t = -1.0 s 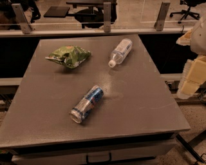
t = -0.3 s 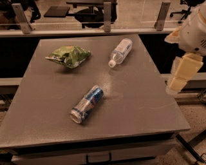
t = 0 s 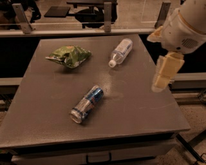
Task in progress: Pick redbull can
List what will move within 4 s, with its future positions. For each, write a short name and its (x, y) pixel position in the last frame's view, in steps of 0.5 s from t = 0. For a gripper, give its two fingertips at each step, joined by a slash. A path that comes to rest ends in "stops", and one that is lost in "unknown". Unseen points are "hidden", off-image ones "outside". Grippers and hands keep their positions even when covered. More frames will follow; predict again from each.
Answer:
blue and silver Red Bull can: (87, 104) (87, 104) (87, 104) (87, 104) (87, 104) (86, 104) (85, 105) (85, 96) (83, 85)
robot gripper: (156, 90)/(148, 39) (135, 92)/(119, 42) (120, 97)/(95, 51) (115, 102)/(83, 65) (114, 107)/(78, 75) (105, 105)/(81, 84) (97, 104)/(85, 94) (98, 95)/(86, 85) (98, 83)/(85, 72)

